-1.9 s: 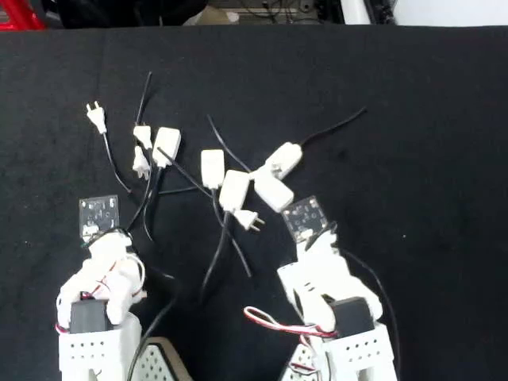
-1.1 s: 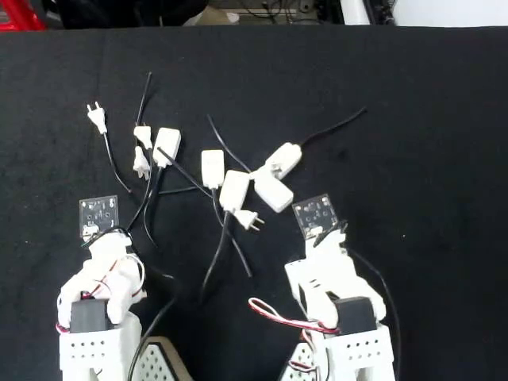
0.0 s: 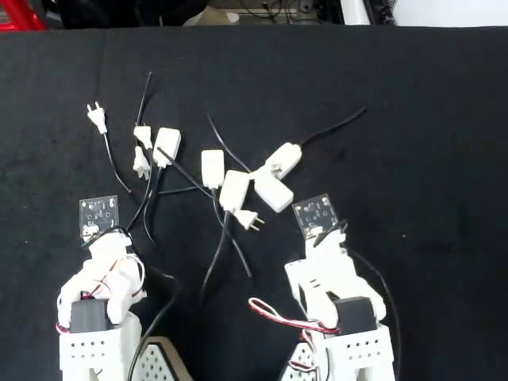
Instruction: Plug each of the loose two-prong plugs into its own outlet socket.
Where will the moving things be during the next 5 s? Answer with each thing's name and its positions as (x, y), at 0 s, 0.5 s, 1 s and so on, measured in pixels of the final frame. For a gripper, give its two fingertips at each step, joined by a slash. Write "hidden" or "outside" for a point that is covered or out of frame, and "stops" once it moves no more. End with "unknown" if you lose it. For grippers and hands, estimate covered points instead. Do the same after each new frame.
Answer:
right gripper: (310, 257)/(317, 255) (310, 257)/(317, 255) (310, 257)/(317, 255) (293, 227)/(302, 225) (297, 212)/(306, 210) (307, 228)/(315, 225) (306, 235)/(314, 231) (306, 236)/(314, 233) (306, 236)/(314, 233) (303, 228)/(311, 225) (289, 223)/(297, 219)

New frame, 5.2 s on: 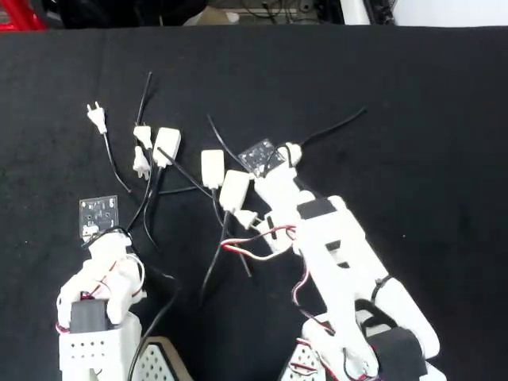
white outlet socket with black cord: (167, 147) (167, 147) (167, 147) (167, 147) (167, 147) (167, 147) (167, 147) (167, 147) (165, 137) (163, 121) (160, 151)
left gripper: (107, 268)/(115, 268) (107, 268)/(115, 268) (107, 268)/(115, 268) (124, 236)/(132, 237) (130, 158)/(136, 160) (140, 139)/(158, 139) (145, 130)/(176, 126) (150, 137)/(183, 136) (153, 131)/(181, 135) (151, 112)/(177, 118) (149, 140)/(172, 150)
right gripper: (283, 221)/(291, 217) (295, 214)/(303, 211) (296, 217)/(304, 214) (300, 215)/(308, 212) stops

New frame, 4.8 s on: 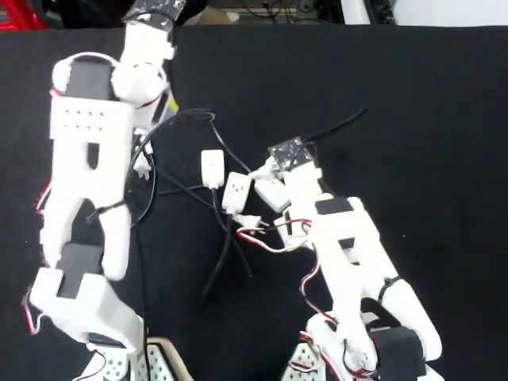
white outlet socket with black cord: (161, 111) (158, 210) hidden hidden hidden hidden (170, 259) stops
left gripper: (149, 101)/(175, 109) (148, 199)/(168, 213) (151, 252)/(167, 271) (159, 258)/(175, 278) (172, 254)/(189, 273) (169, 250)/(186, 268) (156, 248)/(170, 263) stops
right gripper: (300, 215)/(308, 212) (305, 216)/(313, 212) (307, 219)/(315, 216) (298, 221)/(309, 216) (270, 221)/(287, 210) (251, 224)/(271, 208) (245, 228)/(264, 210) (246, 228)/(259, 212) (246, 224)/(256, 212) (253, 216)/(263, 205) (257, 195)/(269, 184)

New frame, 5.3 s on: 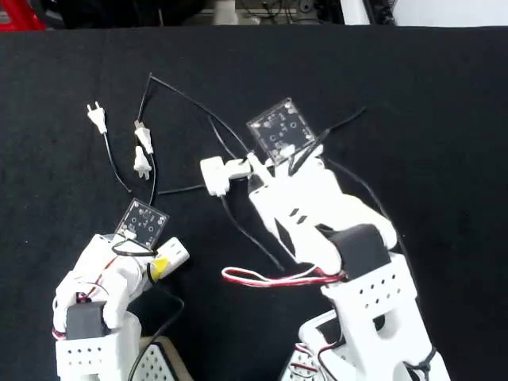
white outlet socket with black cord: (169, 258) (169, 258) (169, 258) (169, 258) (169, 258) (169, 258) (169, 258) (169, 258) (156, 253) (145, 250) (141, 251)
white two-prong plug with black cord: (260, 169) (240, 222) hidden hidden hidden hidden hidden hidden (198, 218) (186, 223) (165, 230)
left gripper: (154, 247)/(168, 261) (154, 247)/(168, 261) (154, 247)/(168, 261) (154, 247)/(168, 261) (154, 247)/(168, 261) (154, 247)/(168, 261) (154, 247)/(168, 261) (154, 247)/(168, 261) (139, 244)/(155, 255) (110, 244)/(132, 249) (80, 248)/(108, 246)
right gripper: (252, 176)/(266, 167) (237, 226)/(248, 217) (230, 236)/(240, 225) (225, 236)/(235, 225) (220, 236)/(230, 225) (217, 233)/(227, 222) (217, 212)/(227, 201) (211, 205)/(223, 196) (197, 217)/(210, 210) (179, 226)/(191, 220) (159, 233)/(171, 226)

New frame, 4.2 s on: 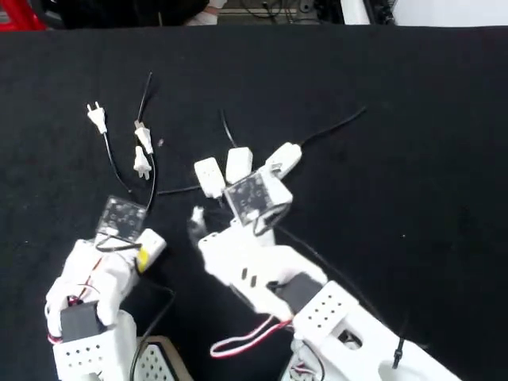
white outlet socket with black cord: (148, 250) (143, 251) (139, 251) (136, 252) (136, 252) (140, 249) (150, 244) (163, 241) (171, 241) stops
white two-prong plug with black cord: (198, 218) (178, 226) (157, 233) (144, 233) (143, 231) (147, 229) (159, 223) (173, 224) (181, 226) (183, 229) (183, 231)
left gripper: (129, 241)/(146, 252) (98, 245)/(122, 248) (68, 249)/(98, 244) (54, 250)/(89, 242) (59, 248)/(94, 242) (59, 248)/(94, 242) (59, 248)/(94, 242) (59, 248)/(94, 242) (63, 248)/(99, 243) (74, 245)/(109, 244) (102, 240)/(137, 245)
right gripper: (190, 222)/(203, 216) (171, 229)/(183, 222) (151, 236)/(163, 228) (138, 236)/(150, 227) (135, 233)/(147, 222) (139, 231)/(151, 219) (151, 226)/(163, 215) (166, 227)/(178, 217) (173, 230)/(187, 218) (176, 232)/(193, 216) (219, 240)/(235, 224)

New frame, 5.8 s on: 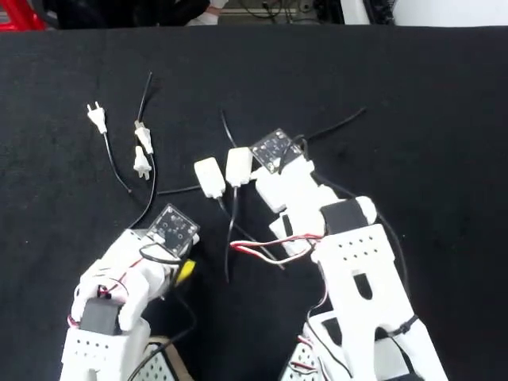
white outlet socket with black cord: (178, 240) (178, 240) (177, 240) (176, 239) (172, 234) (140, 223) (96, 209) (111, 187) (161, 150) (186, 141) (199, 139)
white two-prong plug with black cord: (188, 233) (188, 233) (187, 232) (185, 229) (182, 222) (182, 219) hidden (121, 181) (165, 151) hidden (208, 137)
left gripper: (160, 238)/(194, 263) (144, 215)/(189, 244) (151, 221)/(189, 247) (158, 226)/(190, 248) (161, 223)/(187, 239) (134, 214)/(155, 225) (89, 200)/(112, 204) (103, 176)/(128, 176) (155, 137)/(179, 134) (177, 132)/(200, 126) (187, 132)/(210, 126)
right gripper: (287, 224)/(302, 213) (287, 224)/(302, 213) (287, 225)/(302, 214) (287, 226)/(302, 215) (286, 227)/(302, 216) (286, 229)/(302, 217) (286, 229)/(302, 217) (286, 229)/(302, 217) (291, 228)/(307, 218) (325, 237)/(342, 231) (355, 248)/(372, 244)

